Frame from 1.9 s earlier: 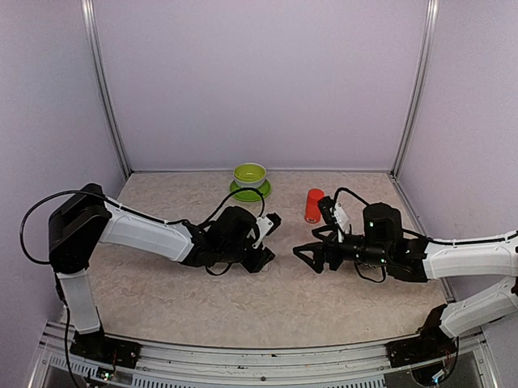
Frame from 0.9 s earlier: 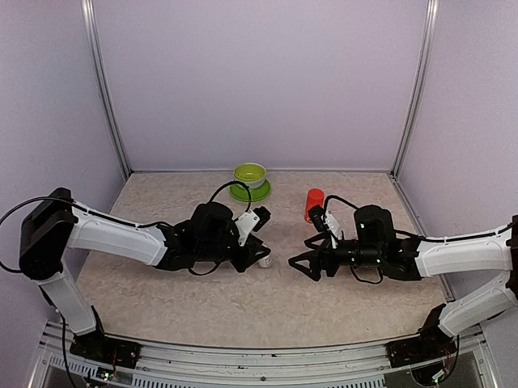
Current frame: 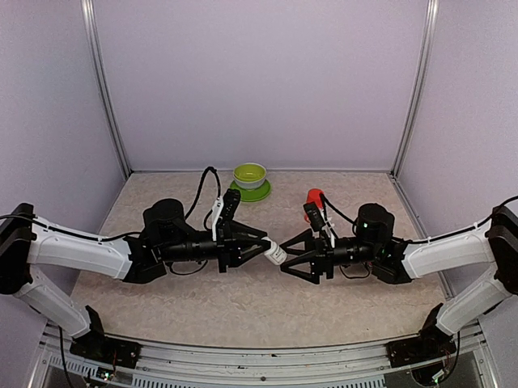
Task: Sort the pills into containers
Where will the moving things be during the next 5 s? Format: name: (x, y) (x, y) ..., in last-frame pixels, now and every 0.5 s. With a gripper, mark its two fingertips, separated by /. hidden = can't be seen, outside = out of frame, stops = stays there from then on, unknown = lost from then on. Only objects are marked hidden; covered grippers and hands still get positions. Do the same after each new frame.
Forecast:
white pill bottle: (275, 254) (276, 256) (276, 256) (276, 259) (279, 267) (280, 271) (279, 272) (278, 272) (278, 270) stops
white bottle cap: (266, 243) (268, 246) (267, 247) (267, 252) (269, 261) (270, 264) (269, 265) (268, 266) (267, 263) stops
robot's left gripper: (266, 237)/(269, 244) (268, 241)/(270, 248) (269, 242)/(271, 248) (264, 240)/(269, 259) (261, 253)/(267, 271) (266, 260)/(270, 274) (268, 262)/(270, 274) (269, 267)/(270, 273) (269, 265)/(270, 271) (267, 262)/(268, 269) (265, 260)/(266, 267)
robot's right gripper: (282, 267)/(281, 248) (275, 263)/(271, 248) (272, 266)/(269, 257) (271, 267)/(270, 259) (278, 277)/(278, 269) (274, 281)/(274, 272) (274, 282)/(273, 273) (274, 282)/(273, 273) (273, 286)/(272, 270) (273, 287)/(269, 268) (273, 278)/(270, 265)

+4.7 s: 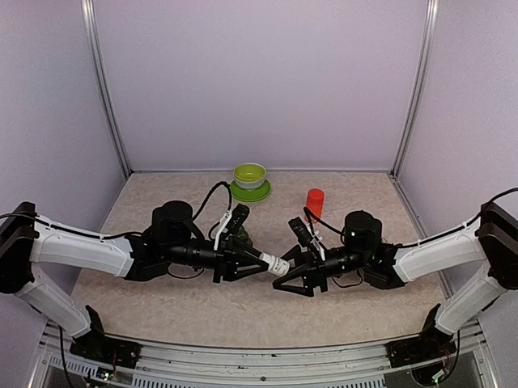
white pill bottle: (278, 266) (277, 266) (276, 267) (274, 267) (273, 267) (271, 268) (270, 268) (269, 268) (268, 266) (268, 264) (265, 261)
white bottle cap: (265, 259) (264, 260) (264, 261) (262, 262) (260, 261) (258, 261) (257, 262) (256, 261) (256, 258) (256, 256) (254, 253)
robot's left gripper: (266, 260)/(267, 266) (265, 260)/(266, 267) (265, 261)/(266, 268) (259, 248)/(261, 276) (262, 248)/(262, 267) (257, 254)/(256, 269) (257, 257)/(255, 268) (256, 258)/(255, 267) (260, 248)/(262, 251) (264, 239)/(270, 249) (269, 238)/(274, 249)
robot's right gripper: (274, 285)/(271, 269) (272, 275)/(270, 264) (271, 274)/(269, 268) (270, 274)/(268, 268) (265, 272)/(263, 267) (267, 275)/(262, 271) (266, 276)/(262, 272) (265, 275)/(261, 271) (266, 263)/(266, 255) (263, 269)/(263, 260) (255, 271)/(256, 263)

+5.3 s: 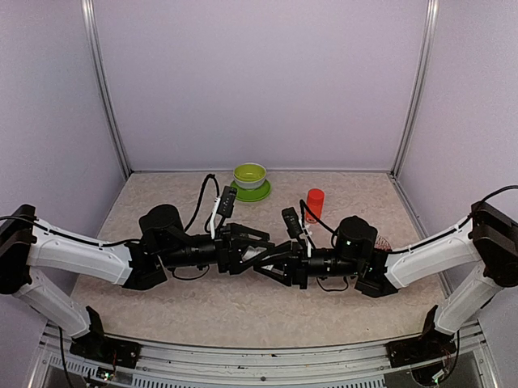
white pill bottle: (263, 259) (265, 258) (272, 254) (276, 248) (278, 247) (278, 250) (278, 250) (279, 251) (281, 251) (284, 249) (287, 248)
white bottle cap: (252, 252) (253, 251) (260, 246) (264, 239) (267, 238) (267, 240) (267, 241) (267, 241) (259, 245) (242, 251) (226, 256)
robot's left gripper: (269, 237)/(274, 248) (267, 237)/(274, 247) (267, 237)/(273, 248) (266, 237)/(273, 248) (261, 229)/(269, 240) (262, 234)/(267, 243) (264, 239)/(268, 246) (265, 239)/(267, 243) (263, 240)/(266, 242) (244, 230)/(250, 231) (211, 242)/(220, 243)
robot's right gripper: (255, 266)/(256, 259) (258, 261)/(260, 255) (266, 255)/(269, 249) (271, 247)/(275, 242) (271, 253)/(274, 246) (271, 255)/(273, 248) (271, 256)/(273, 249) (271, 256)/(273, 248) (277, 255)/(280, 246) (280, 255)/(283, 245) (283, 254)/(286, 244)

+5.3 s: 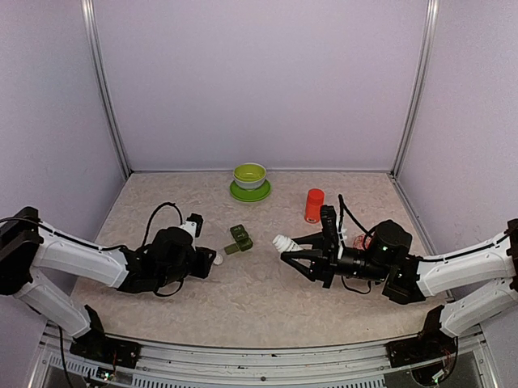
white bottle cap: (218, 259) (219, 260) (219, 261) (219, 260) (219, 259) (227, 263) (236, 266) hidden (237, 267) stops
robot's left gripper: (204, 251)/(214, 253) (200, 257)/(211, 258) (206, 260)/(216, 262) (205, 263)/(215, 265) (203, 256)/(214, 257) (205, 257)/(215, 258) (209, 252)/(221, 254) (231, 262)/(243, 269) (225, 250)/(242, 258) (216, 217)/(239, 220) (226, 228)/(246, 230)

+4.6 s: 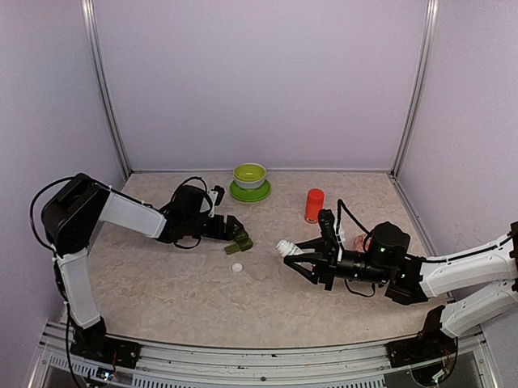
white pill bottle: (291, 251) (291, 252) (291, 251) (293, 252) (299, 255) (301, 254) (300, 255) (297, 256) (293, 257) (289, 258) (287, 258)
green pill organizer: (240, 239) (240, 239) (243, 242) (256, 251) (267, 259) stops
robot's left gripper: (218, 224)/(242, 227) (232, 227)/(250, 230) (235, 232)/(250, 235) (246, 240)/(260, 245) (257, 246)/(270, 252) (243, 232)/(258, 236) (225, 231)/(245, 238) (217, 237)/(238, 247) (219, 234)/(239, 245) (217, 233)/(238, 243) (217, 233)/(236, 242)
robot's right gripper: (286, 258)/(289, 249) (286, 259)/(289, 250) (286, 259)/(290, 250) (288, 259)/(292, 251) (294, 261)/(299, 254) (296, 260)/(301, 253) (296, 261)/(300, 254) (294, 262)/(298, 255) (290, 263)/(295, 257) (284, 262)/(289, 257) (282, 263)/(287, 258)

